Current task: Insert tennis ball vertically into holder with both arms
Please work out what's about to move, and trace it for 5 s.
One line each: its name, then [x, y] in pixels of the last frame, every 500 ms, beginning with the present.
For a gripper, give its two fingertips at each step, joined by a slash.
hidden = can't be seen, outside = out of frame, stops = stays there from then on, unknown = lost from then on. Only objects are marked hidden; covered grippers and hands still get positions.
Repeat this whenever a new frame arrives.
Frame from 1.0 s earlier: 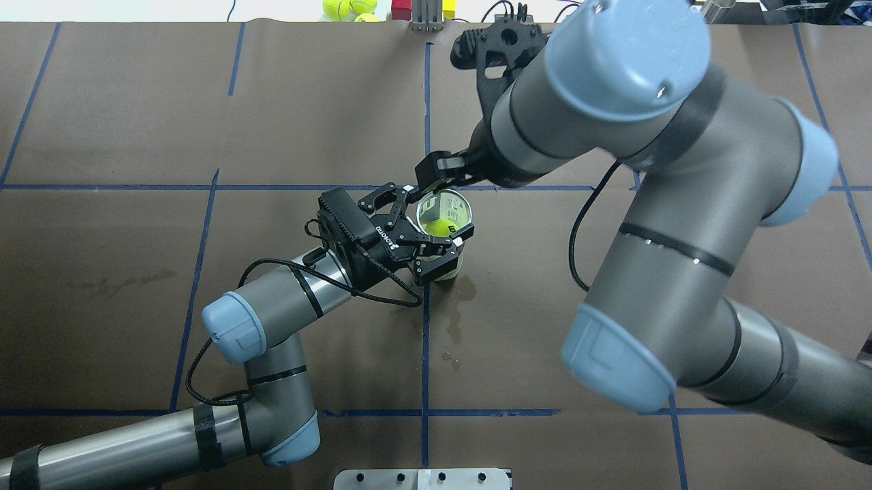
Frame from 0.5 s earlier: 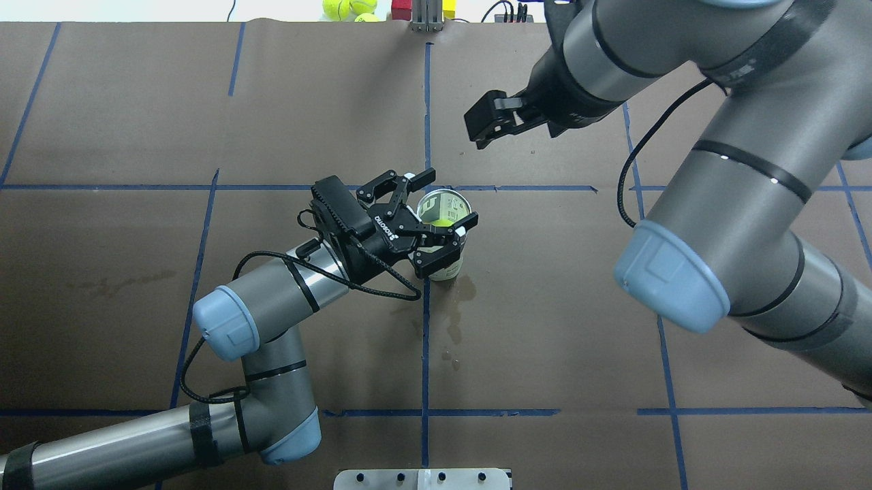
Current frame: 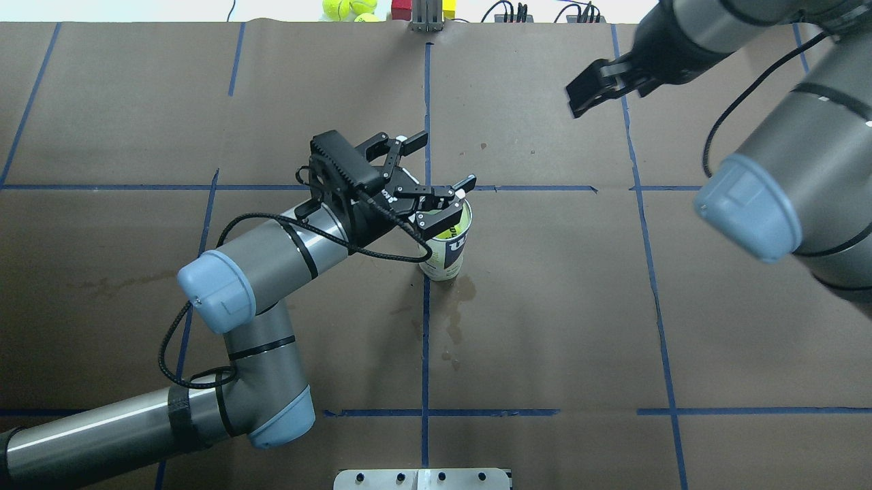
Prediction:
robot's left gripper: [430, 141]/[473, 181] [407, 111]/[456, 154] [344, 90]/[391, 130] [269, 75]/[316, 114] [160, 52]/[213, 85] outside/[56, 99] outside outside outside stops
robot's right gripper: [569, 114]/[630, 95] [683, 102]/[738, 73] [776, 113]/[825, 82] [869, 152]/outside outside outside stops

